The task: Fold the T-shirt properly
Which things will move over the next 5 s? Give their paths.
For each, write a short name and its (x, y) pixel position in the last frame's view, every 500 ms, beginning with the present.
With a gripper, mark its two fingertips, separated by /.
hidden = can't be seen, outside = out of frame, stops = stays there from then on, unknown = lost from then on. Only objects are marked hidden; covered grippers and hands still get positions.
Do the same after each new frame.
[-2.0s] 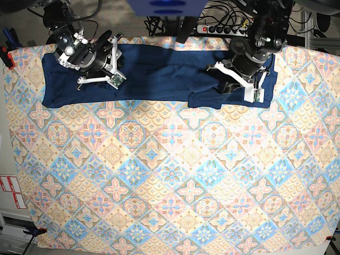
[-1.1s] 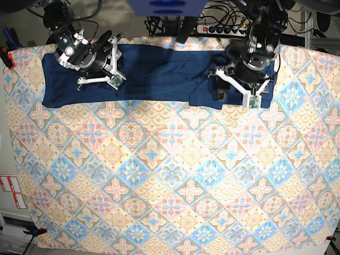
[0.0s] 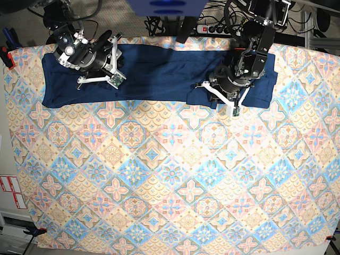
robot's left gripper: (211, 96)/(207, 96) (242, 92)/(238, 93) (240, 92)/(233, 92) (234, 94)/(222, 95) (214, 97)/(201, 97) (205, 89)/(202, 89) (226, 92)/(223, 92) (214, 98)/(203, 97) (201, 100)/(197, 99) (207, 97)/(203, 97) (215, 93)/(205, 93)

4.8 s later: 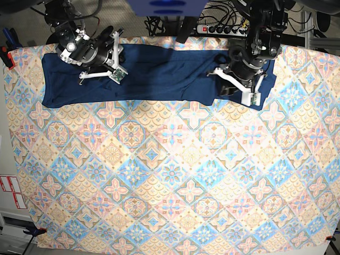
robot's left gripper: (222, 90)/(218, 90) (215, 97)/(201, 96) (194, 95)/(188, 94) (188, 94)/(186, 94) (225, 87)/(224, 87) (261, 84)/(260, 85) (264, 71)/(254, 73) (278, 80)/(258, 83) (276, 84)/(256, 84) (269, 78)/(249, 78) (248, 74)/(238, 73)

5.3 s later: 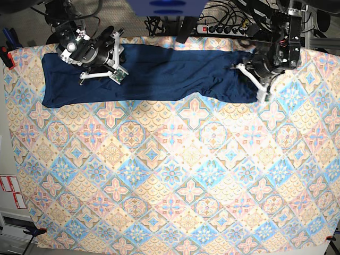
navy blue T-shirt: (152, 75) (180, 81) (166, 81) (157, 80) stops
robot's left gripper: (241, 73)/(236, 73) (281, 88)/(279, 88) (243, 90)/(241, 90) (208, 86)/(206, 86) (187, 72)/(175, 69) (205, 83)/(188, 79) (172, 94)/(157, 90) (179, 97)/(163, 91) (229, 96)/(212, 93) (232, 93)/(215, 91) (232, 93)/(215, 91)
robot's right gripper: (117, 56)/(109, 64) (117, 56)/(109, 65) (117, 59)/(110, 67) (107, 65)/(99, 73) (107, 65)/(98, 73) (104, 67)/(96, 75) (104, 67)/(96, 75) (84, 77)/(75, 84) (80, 80)/(71, 83) (84, 80)/(69, 83) (89, 75)/(75, 75)

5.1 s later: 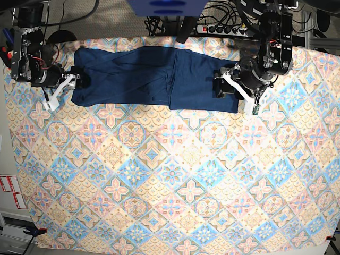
navy blue T-shirt: (156, 79) (158, 79) (157, 83) (156, 87) (157, 90) (168, 88) (178, 86) stops
robot's left gripper: (232, 93)/(215, 91) (232, 93)/(215, 91) (232, 93)/(215, 91) (231, 93)/(214, 91) (232, 95)/(215, 93) (240, 96)/(223, 95) (241, 88)/(225, 87) (241, 86)/(225, 85) (241, 88)/(224, 87) stops
robot's right gripper: (90, 74)/(76, 74) (110, 70)/(96, 70) (117, 62)/(112, 62) (102, 74)/(100, 74) (95, 102)/(94, 102) (125, 94)/(124, 95) (164, 89)/(162, 91) (178, 89)/(177, 91) (173, 90)/(167, 98) (128, 105)/(126, 108) (144, 79)/(143, 82)

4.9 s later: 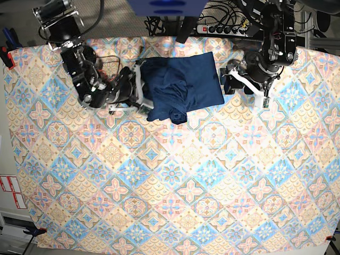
robot's left gripper: (241, 89)/(224, 88) (241, 89)/(224, 88) (241, 89)/(224, 88) (239, 88)/(222, 86) (236, 91)/(220, 88) (227, 106)/(210, 104) (213, 106)/(196, 103) (203, 105)/(187, 101) (192, 104)/(187, 103) (194, 100)/(190, 98) (211, 90)/(206, 89)
robot's right gripper: (139, 83)/(138, 85) (178, 75)/(177, 78) (175, 102)/(173, 107) (163, 109)/(161, 112) (193, 89)/(191, 93) (178, 117)/(175, 121) (163, 107)/(160, 111) stops

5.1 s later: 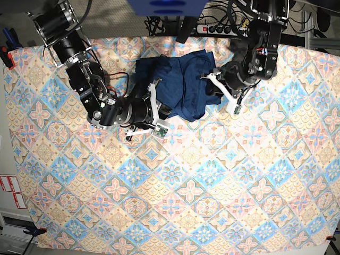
robot's left gripper: (211, 89)/(205, 88) (197, 92)/(187, 89) (193, 89)/(192, 89) (204, 89)/(203, 89) (211, 85)/(211, 85) (230, 90)/(206, 87) (225, 61)/(200, 55) (219, 58)/(193, 52) stops
robot's right gripper: (163, 106)/(160, 110) (163, 103)/(160, 107) (163, 104)/(161, 107) (163, 103)/(161, 107) (163, 103)/(161, 107) (159, 101)/(157, 105) (177, 106)/(174, 112) (187, 107)/(184, 118) (196, 106)/(192, 116) (197, 105)/(193, 116) (196, 90)/(194, 101)

